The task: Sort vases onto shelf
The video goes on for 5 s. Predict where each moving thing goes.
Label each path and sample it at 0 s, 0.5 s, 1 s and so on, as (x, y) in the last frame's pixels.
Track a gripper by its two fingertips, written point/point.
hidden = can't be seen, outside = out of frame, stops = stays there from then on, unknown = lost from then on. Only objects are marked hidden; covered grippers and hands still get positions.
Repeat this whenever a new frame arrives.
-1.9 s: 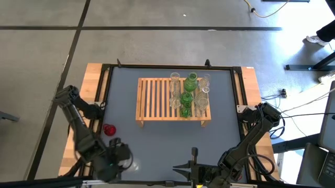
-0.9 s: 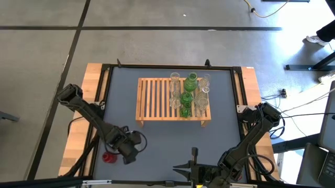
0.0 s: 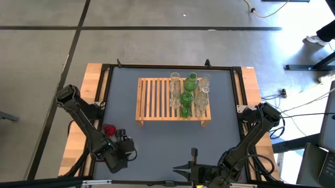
clear glass vase: hidden (127, 150) (127, 152) (127, 154) (127, 157) (127, 158) (127, 159) (127, 159) (129, 160) (134, 161) (145, 159)
robot's left gripper: (131, 144)/(132, 153) (129, 143)/(129, 152) (128, 143)/(129, 152) (128, 146)/(129, 155) (129, 147)/(129, 158) (128, 150)/(129, 162) (128, 150)/(128, 162) (130, 153)/(130, 165) (132, 156)/(131, 162) (137, 161)/(136, 168) (149, 158)/(148, 166)

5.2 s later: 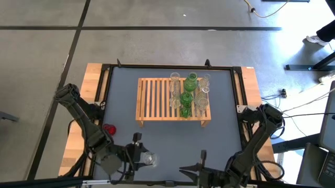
clear glass vase: (150, 159) (162, 135) (169, 114) (171, 109) stops
robot's left gripper: (154, 155)/(152, 163) (166, 130)/(166, 138) (172, 110)/(174, 117) (176, 105)/(177, 111) (176, 102)/(178, 109) (176, 101)/(178, 109) (176, 100)/(178, 110) (177, 98)/(179, 109) (162, 119)/(162, 131) (128, 132)/(128, 144) (115, 135)/(114, 148)

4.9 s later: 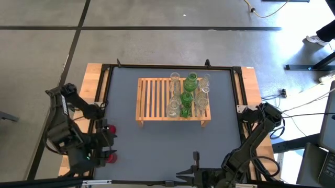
red bulb-shaped vase: (109, 130) (109, 130) (109, 130) (109, 130) (109, 130) (109, 130) (109, 130) (112, 133) (121, 142) (128, 158) (134, 167)
robot's left gripper: (117, 137)/(117, 150) (109, 125)/(110, 135) (106, 121)/(110, 134) (104, 124)/(109, 136) (103, 122)/(109, 134) (104, 122)/(110, 133) (106, 125)/(109, 132) (109, 128)/(111, 134) (118, 137)/(118, 144) (125, 152)/(124, 160) (131, 160)/(129, 169)
robot's right gripper: (176, 175)/(176, 174) (176, 175)/(176, 174) (176, 175)/(176, 173) (176, 175)/(176, 173) (176, 174)/(176, 173) (176, 174)/(176, 173) (175, 174)/(175, 172) (173, 170)/(173, 169) (165, 172)/(165, 170) (152, 175)/(152, 174) (145, 171)/(145, 169)

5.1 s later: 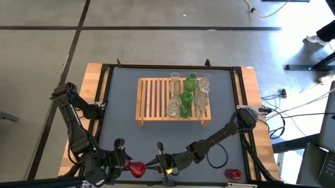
red bulb-shaped vase: (135, 168) (135, 165) (136, 160) (138, 155) (142, 139) (151, 108) (157, 92) (160, 85) stops
robot's left gripper: (132, 160)/(130, 169) (134, 157)/(133, 165) (136, 153)/(135, 162) (141, 146)/(141, 155) (146, 137)/(146, 145) (155, 104)/(156, 112) (161, 80)/(161, 88) (163, 76)/(163, 83) (164, 77)/(165, 83) (164, 76)/(165, 85) (164, 74)/(166, 83)
robot's right gripper: (144, 169)/(144, 168) (144, 167)/(144, 165) (144, 163)/(144, 162) (144, 158)/(144, 157) (161, 169)/(161, 168) (177, 185)/(176, 184) (182, 173)/(182, 172) (182, 169)/(182, 168) stops

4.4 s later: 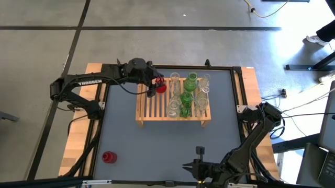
robot's left gripper: (164, 77)/(165, 85) (164, 75)/(165, 84) (164, 76)/(164, 87) (151, 112)/(148, 124) (138, 139)/(132, 150) (112, 140)/(111, 150) (105, 148)/(104, 158) (102, 151)/(100, 160) (108, 150)/(105, 160) (111, 150)/(109, 160) (112, 152)/(110, 162)
robot's right gripper: (183, 167)/(183, 165) (183, 167)/(183, 165) (183, 167)/(183, 166) (183, 171)/(183, 170) (172, 173)/(172, 172) (170, 178)/(170, 177) (168, 174)/(168, 173) (165, 169)/(166, 168) stops

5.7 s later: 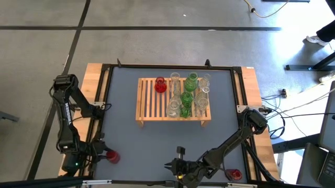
red cylindrical vase: (113, 157) (125, 152) (140, 141) (150, 116) (155, 104) (160, 97) stops
robot's left gripper: (113, 153)/(112, 158) (124, 149)/(123, 154) (139, 140)/(138, 145) (150, 110)/(150, 115) (157, 95)/(157, 100) (161, 90)/(162, 95) (161, 89)/(162, 95) (160, 85)/(162, 93) (152, 111)/(150, 121) (140, 151)/(136, 161) (126, 168)/(119, 177)
robot's right gripper: (164, 167)/(165, 166) (170, 161)/(170, 160) (181, 169)/(181, 167) (188, 173)/(188, 172) (188, 174)/(188, 173) (188, 172)/(188, 171) (188, 172)/(188, 170) (188, 173)/(188, 172) (190, 173)/(190, 172) (185, 176)/(185, 176) (181, 187)/(181, 186)

